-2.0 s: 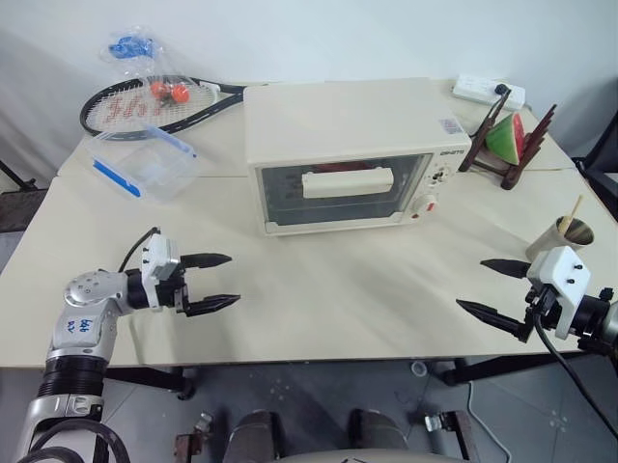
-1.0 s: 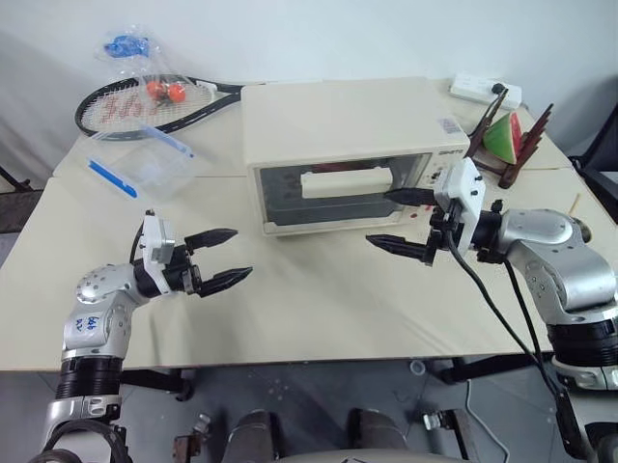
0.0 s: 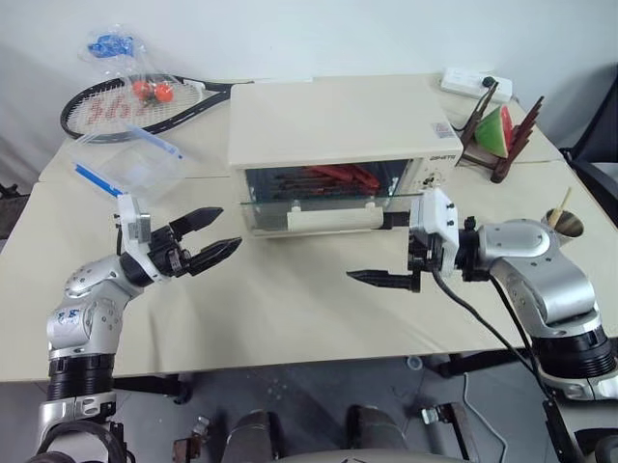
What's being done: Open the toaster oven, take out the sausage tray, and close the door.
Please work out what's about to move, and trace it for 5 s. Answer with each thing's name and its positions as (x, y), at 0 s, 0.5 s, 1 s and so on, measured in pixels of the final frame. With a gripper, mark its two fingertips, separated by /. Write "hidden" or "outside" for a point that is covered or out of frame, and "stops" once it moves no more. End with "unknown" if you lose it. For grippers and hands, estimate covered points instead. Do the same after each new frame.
glass toaster oven door: (330, 215) (337, 224) (338, 236) (339, 245) (334, 269) (330, 271) (324, 272) (324, 272) (323, 272) (326, 273) (329, 276)
metal baking tray: (322, 182) (327, 181) (327, 181) (328, 181) (328, 181) (324, 182) (318, 182) (317, 183) (314, 185) (319, 200) (324, 214)
smooth red sausage: (326, 172) (332, 171) (332, 171) (333, 171) (333, 171) (329, 170) (323, 170) (323, 171) (322, 174) (326, 185) (331, 199)
split red sausage: (356, 175) (361, 175) (361, 175) (362, 175) (362, 175) (357, 174) (351, 173) (351, 173) (350, 176) (356, 186) (361, 200)
left gripper: (224, 209)/(242, 239) (222, 206)/(226, 213) (266, 219)/(268, 225) (278, 230)/(280, 234) (285, 265)/(286, 269) (270, 258)/(272, 262) (253, 246)/(255, 251) (236, 237)/(240, 243) (214, 222)/(226, 232) (216, 211)/(237, 237) (231, 208)/(248, 237)
right gripper: (360, 221)/(346, 273) (365, 234)/(347, 287) (367, 249)/(348, 299) (394, 285)/(388, 328) (417, 258)/(412, 311) (376, 222)/(371, 258) (333, 198)/(333, 212) (332, 197)/(333, 207) (328, 199)/(330, 206) (333, 212)/(335, 219) (340, 228)/(342, 235)

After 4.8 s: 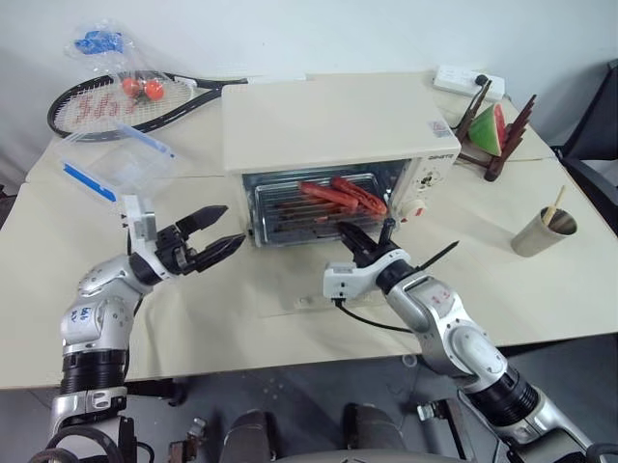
metal baking tray: (323, 208) (327, 223) (335, 231) (340, 243) (340, 254) (335, 259) (334, 261) (329, 270) (325, 282) (323, 290) (278, 295)
smooth red sausage: (329, 195) (333, 206) (338, 214) (340, 225) (337, 243) (331, 258) (329, 264) (323, 288) (318, 314) (317, 324) (271, 325)
split red sausage: (359, 195) (364, 207) (370, 212) (374, 220) (369, 234) (361, 243) (360, 247) (351, 268) (344, 291) (341, 291) (296, 291)
left gripper: (228, 206)/(245, 234) (236, 211)/(252, 240) (233, 228)/(246, 259) (247, 244)/(258, 268) (269, 257)/(274, 269) (289, 267)/(288, 273) (287, 269)/(286, 274) (283, 277)/(282, 282) (281, 287)/(280, 291) (279, 294)/(278, 299) (236, 304)/(235, 309)
right gripper: (337, 223)/(339, 230) (344, 236)/(346, 243) (353, 245)/(355, 251) (360, 255)/(362, 261) (360, 263)/(362, 269) (358, 267)/(359, 273) (357, 270)/(358, 276) (349, 286)/(351, 309) (343, 305)/(347, 345) (386, 300)/(386, 357) (446, 258)/(439, 309)

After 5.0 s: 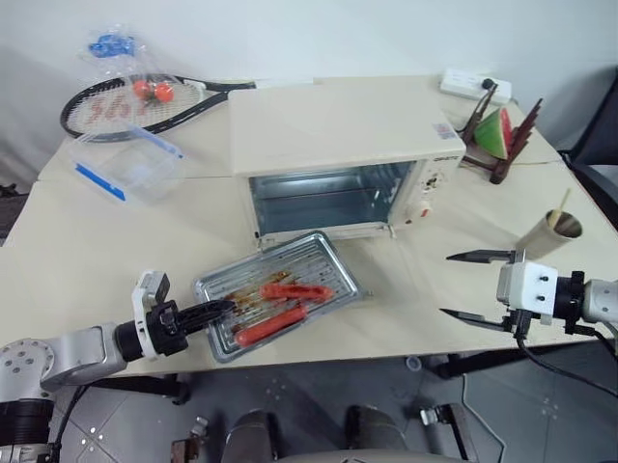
glass toaster oven door: (333, 277) (331, 276) (327, 276) (327, 276) (328, 253) (326, 201) (327, 201) (328, 202) (341, 201) (351, 202) (330, 201)
metal baking tray: (278, 295) (237, 308) (204, 317) (173, 323) (161, 325) (180, 323) (231, 320) (281, 317) (327, 299) (343, 295) (333, 291)
smooth red sausage: (271, 325) (240, 335) (218, 343) (198, 349) (190, 349) (203, 348) (238, 347) (273, 346) (314, 324) (331, 319) (323, 314)
split red sausage: (296, 291) (261, 297) (233, 303) (206, 308) (195, 308) (214, 310) (263, 310) (312, 310) (354, 305) (370, 304) (360, 306)
left gripper: (236, 304)/(235, 309) (198, 323)/(198, 329) (170, 341)/(172, 346) (144, 352)/(146, 358) (135, 354)/(137, 360) (151, 348)/(153, 354) (194, 334)/(194, 340) (237, 320)/(236, 325) (280, 293)/(279, 298) (304, 282)/(302, 288) (279, 265)/(267, 283)
right gripper: (446, 258)/(439, 309) (427, 276)/(424, 298) (412, 281)/(412, 287) (391, 284)/(392, 287) (382, 255)/(383, 259) (381, 206)/(382, 210) (391, 222)/(392, 226) (402, 237)/(403, 241) (421, 266)/(422, 270) (428, 264)/(429, 268) (431, 270)/(432, 274)

